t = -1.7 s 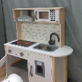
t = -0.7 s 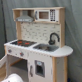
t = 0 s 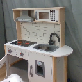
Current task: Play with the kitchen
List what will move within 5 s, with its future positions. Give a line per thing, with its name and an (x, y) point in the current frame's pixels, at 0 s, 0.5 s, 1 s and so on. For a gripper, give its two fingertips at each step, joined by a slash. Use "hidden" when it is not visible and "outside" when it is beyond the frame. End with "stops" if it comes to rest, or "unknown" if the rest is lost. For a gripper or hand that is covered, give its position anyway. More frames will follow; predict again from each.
white oven door with window: (2, 73) (2, 73) (3, 73) (5, 73) (7, 73) (10, 73) (13, 72) (15, 71) (17, 70) stops
gripper: outside outside outside (0, 66)/(2, 72) (6, 66)/(7, 72) (9, 66)/(10, 72) (14, 65)/(14, 72) (19, 64)/(19, 71) (23, 62)/(24, 69) (18, 60)/(19, 67) (13, 59)/(14, 67)

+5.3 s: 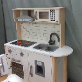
gripper: (10, 58)/(12, 66) (8, 56)/(10, 64) (7, 54)/(10, 62) (5, 53)/(9, 60) (4, 53)/(8, 59) (2, 53)/(6, 59) (0, 53)/(5, 58) outside/(4, 55) outside/(4, 51) (2, 45)/(7, 48) (5, 43)/(10, 46)

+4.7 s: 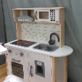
gripper: (3, 44)/(8, 47) (6, 42)/(11, 45) (8, 40)/(13, 42) (10, 35)/(15, 38) (13, 32)/(18, 35) (16, 31)/(22, 33) (19, 29)/(25, 32) (24, 28)/(30, 30) (28, 26)/(35, 28) (31, 24)/(37, 26) (31, 23)/(38, 25)

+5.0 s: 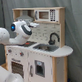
gripper: (31, 23)/(38, 25) (31, 21)/(38, 22) (32, 18)/(38, 19) (32, 18)/(39, 18) (33, 16)/(39, 16) (33, 17)/(40, 17) (34, 17)/(40, 17) (36, 17)/(36, 17) (35, 18)/(35, 18) (35, 18)/(35, 18) (34, 18)/(34, 18)

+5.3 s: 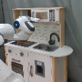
gripper: (33, 18)/(33, 18) (33, 18)/(33, 18) (32, 18)/(32, 18) (27, 17)/(34, 18) (24, 14)/(32, 15) (22, 10)/(29, 11) (18, 9)/(26, 11) (15, 9)/(23, 11) (14, 9)/(21, 11) (14, 10)/(21, 13) (14, 11)/(21, 15)

